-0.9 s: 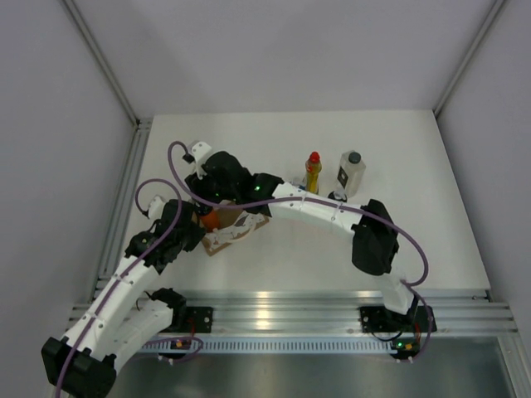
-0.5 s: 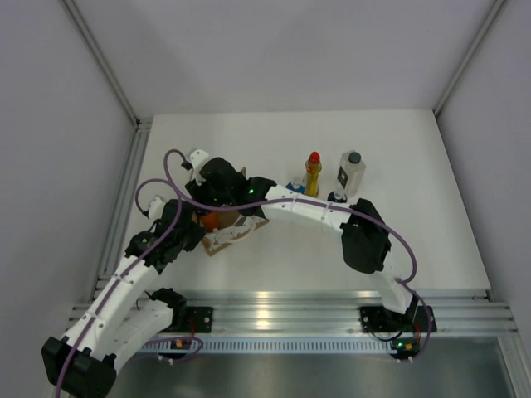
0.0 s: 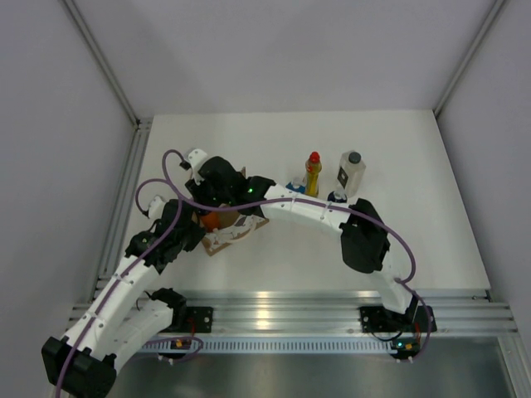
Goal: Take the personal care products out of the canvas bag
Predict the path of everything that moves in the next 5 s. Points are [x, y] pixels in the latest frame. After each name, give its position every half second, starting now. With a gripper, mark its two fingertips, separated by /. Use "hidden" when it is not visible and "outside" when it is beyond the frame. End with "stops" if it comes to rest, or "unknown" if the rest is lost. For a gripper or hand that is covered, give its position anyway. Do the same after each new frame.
orange pump bottle with dark blue top: [209, 216] [209, 216] [210, 214] [214, 203] [233, 185] [293, 169] [349, 169] [367, 183] [364, 198] [363, 203] [363, 203]
robot's left gripper: [204, 231]/[205, 230] [204, 231]/[205, 230] [204, 231]/[205, 230] [204, 231]/[205, 230] [204, 231]/[205, 230] [204, 231]/[205, 230] [205, 230]/[205, 230] [205, 230]/[205, 230] [205, 230]/[206, 230] [205, 230]/[206, 229] [190, 222]/[212, 203]
robot's right gripper: [195, 202]/[201, 195] [196, 200]/[199, 198] [199, 200]/[201, 197] [201, 181]/[204, 178] [224, 160]/[227, 156] [291, 140]/[296, 138] [358, 138]/[363, 137] [375, 168]/[380, 169] [370, 181]/[374, 181] [360, 176]/[381, 177] [363, 153]/[396, 153]

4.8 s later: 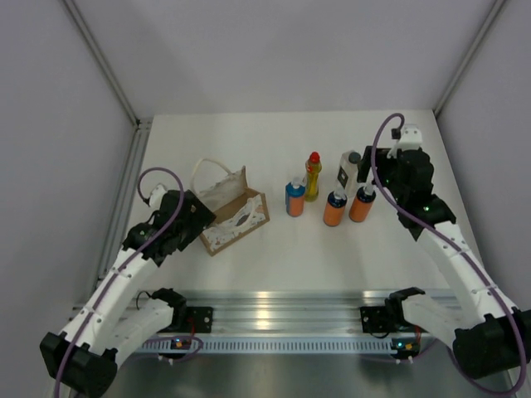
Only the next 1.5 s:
robot's left gripper: [194, 233]/[214, 214] [166, 209]/[194, 193] [130, 220]/[165, 208] [114, 229]/[151, 219]
robot's right gripper: [360, 163]/[388, 163] [378, 154]/[413, 155] [407, 187]/[447, 189] [407, 216]/[447, 216]

